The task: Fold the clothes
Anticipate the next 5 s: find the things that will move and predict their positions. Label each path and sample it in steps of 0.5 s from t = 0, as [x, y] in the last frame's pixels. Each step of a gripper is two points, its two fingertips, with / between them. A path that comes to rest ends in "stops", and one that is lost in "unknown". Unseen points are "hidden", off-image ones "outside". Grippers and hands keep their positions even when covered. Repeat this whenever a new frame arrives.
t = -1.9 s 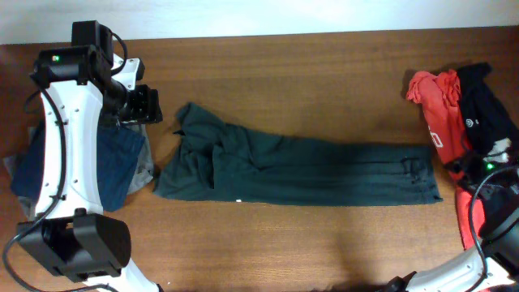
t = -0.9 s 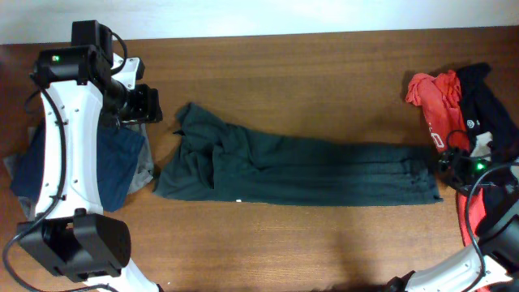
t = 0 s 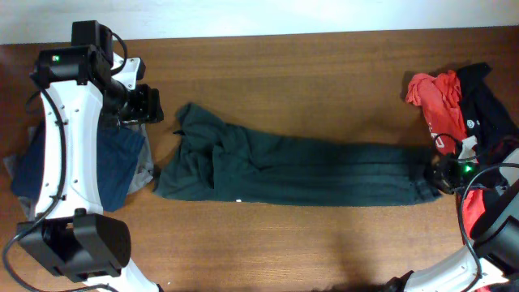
dark green Nike T-shirt: [284, 166] [279, 165] [275, 164] [270, 162] [266, 163] [261, 164] [261, 164] [261, 164] [253, 153] stops
robot's left gripper: [132, 121]/[161, 117] [129, 114]/[161, 111] [121, 95]/[156, 92] [118, 95]/[154, 93] [112, 98]/[150, 94] [115, 98]/[154, 94] [179, 138]/[207, 140] [201, 147]/[209, 148] [189, 122]/[213, 127] [181, 139]/[213, 143] [201, 143]/[224, 145]
robot's right gripper: [420, 174]/[423, 177] [445, 154]/[445, 154] [394, 125]/[394, 125] [266, 123]/[266, 123] [212, 149]/[223, 146] [283, 128]/[301, 130] [314, 153]/[337, 155] [316, 164]/[336, 163] stops

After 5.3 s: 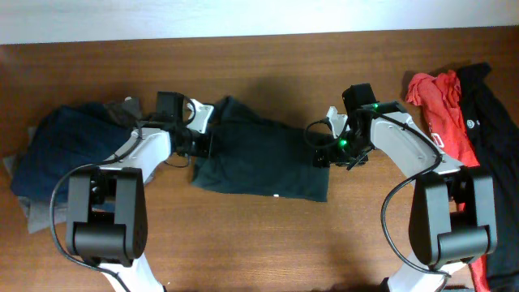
dark green Nike T-shirt: [259, 154] [247, 154] [245, 155] [249, 148] [272, 150] [288, 157] [274, 158] [268, 160] stops
robot's left gripper: [218, 145]/[224, 146] [207, 131]/[208, 131] [212, 122]/[213, 123] [252, 103]/[253, 103] [352, 126]/[354, 126] [392, 144]/[393, 145] [337, 137]/[339, 138] [296, 145]/[298, 146] [242, 124]/[278, 134] [188, 129]/[222, 127] [197, 144]/[224, 146]
robot's right gripper: [314, 163]/[335, 162] [313, 163]/[333, 163] [310, 161]/[329, 163] [354, 150]/[373, 159] [390, 142]/[408, 156] stops

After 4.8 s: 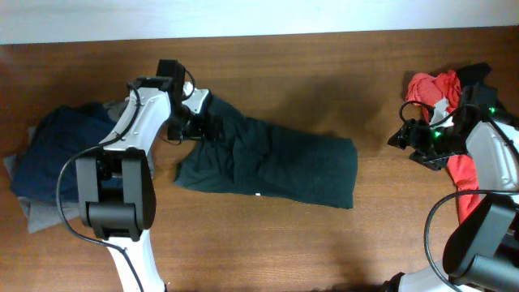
dark green Nike T-shirt: [268, 160] [270, 161] [266, 159] [240, 147] [272, 163] [284, 168] stops
robot's left gripper: [193, 138]/[224, 139] [211, 141]/[230, 144] [221, 149]/[221, 149] [215, 111]/[215, 111] [285, 149]/[287, 150] [305, 164]/[311, 170] [260, 133]/[260, 133] [266, 159]/[266, 159] [313, 203]/[313, 203] [252, 124]/[252, 124] [280, 130]/[280, 130]

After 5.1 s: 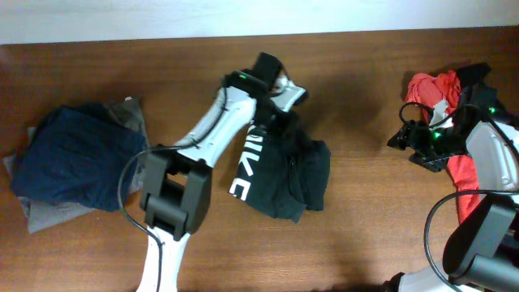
robot's left gripper: [298, 134]/[298, 134] [318, 138]/[318, 138] [307, 162]/[307, 162] [310, 173]/[310, 173] [253, 156]/[254, 157] [243, 199]/[243, 199] [218, 176]/[221, 177] [218, 139]/[248, 145] [243, 157]/[267, 158] [257, 161]/[273, 163] [268, 166]/[270, 166]
robot's right gripper: [389, 143]/[409, 157] [388, 143]/[409, 158] [388, 143]/[409, 158] [381, 139]/[400, 152] [335, 131]/[336, 131] [311, 140]/[311, 140] [317, 151]/[317, 151] [316, 152]/[319, 152] stops

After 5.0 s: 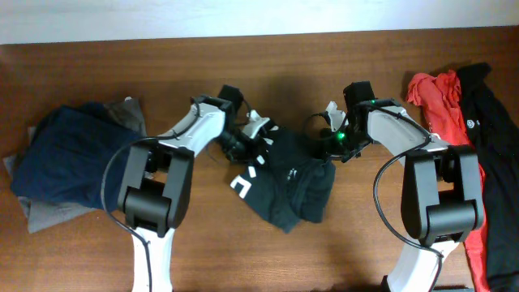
dark green Nike T-shirt: [285, 176] [179, 125] [111, 135] [78, 150] [63, 143] [54, 148] [48, 164] [46, 167] stops
folded navy garment: [79, 157] [79, 157] [75, 161] [55, 169] [49, 172] stops
folded gray garment: [81, 165] [81, 165] [79, 166] [59, 175] [54, 178] stops
robot's left gripper: [268, 166]/[270, 166] [174, 113]/[176, 113] [83, 140]/[86, 139] [47, 161]/[50, 159] [54, 132]/[56, 130] [18, 167]/[21, 164] outside/[19, 181] [13, 158]/[13, 158] [56, 151]/[69, 142] [140, 93]/[186, 103] [148, 96]/[195, 111]
robot's right gripper: [315, 156]/[319, 156] [310, 115]/[317, 116] [310, 113]/[317, 114] [310, 113]/[317, 114] [309, 113]/[317, 114] [309, 111]/[317, 111] [309, 110]/[317, 110] [309, 111]/[317, 111] [316, 88]/[327, 87] [337, 80]/[380, 62] [336, 85]/[379, 68]

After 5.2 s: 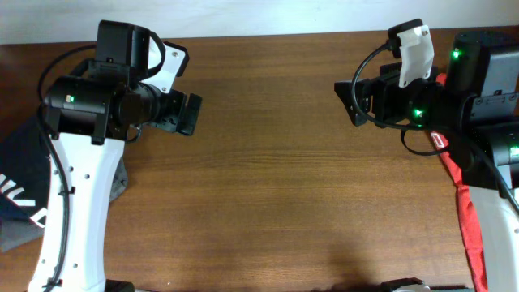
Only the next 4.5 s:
robot's left gripper: [148, 96]/[195, 111] [148, 96]/[195, 111] [148, 96]/[195, 111] [148, 96]/[194, 111] [148, 96]/[194, 111] [148, 96]/[194, 111] [148, 96]/[194, 111] [148, 96]/[194, 111] [143, 99]/[190, 114] [118, 114]/[169, 124]
robot's right gripper: [336, 85]/[379, 69] [336, 90]/[379, 74] [337, 96]/[380, 82] [379, 79]/[439, 62] [379, 164]/[429, 157] [361, 188]/[405, 180] [354, 192]/[395, 185] stops

